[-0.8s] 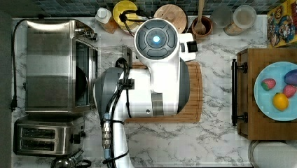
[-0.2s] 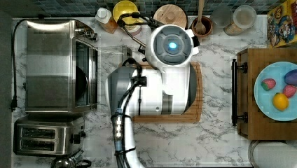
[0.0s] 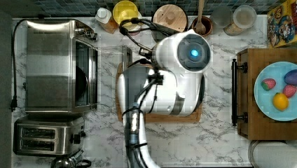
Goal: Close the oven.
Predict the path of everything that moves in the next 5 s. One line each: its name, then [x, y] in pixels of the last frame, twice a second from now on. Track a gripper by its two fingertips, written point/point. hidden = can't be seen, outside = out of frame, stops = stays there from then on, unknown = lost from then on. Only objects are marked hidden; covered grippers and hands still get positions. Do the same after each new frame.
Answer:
gripper: [156, 58]/[152, 57] [159, 73]/[156, 73] [154, 75]/[151, 74] [148, 77]/[145, 77] [146, 82]/[143, 82] [139, 85]/[136, 85] [137, 82]/[134, 82] [134, 81]/[131, 80] [133, 81]/[130, 80] [133, 81]/[130, 81] [129, 80]/[126, 80]

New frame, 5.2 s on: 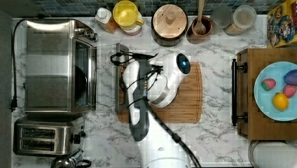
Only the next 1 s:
glass oven door with metal handle: [110, 77] [97, 76] [84, 76]
gripper: [126, 79]/[123, 79] [114, 78]/[110, 78] [93, 75]/[88, 75]

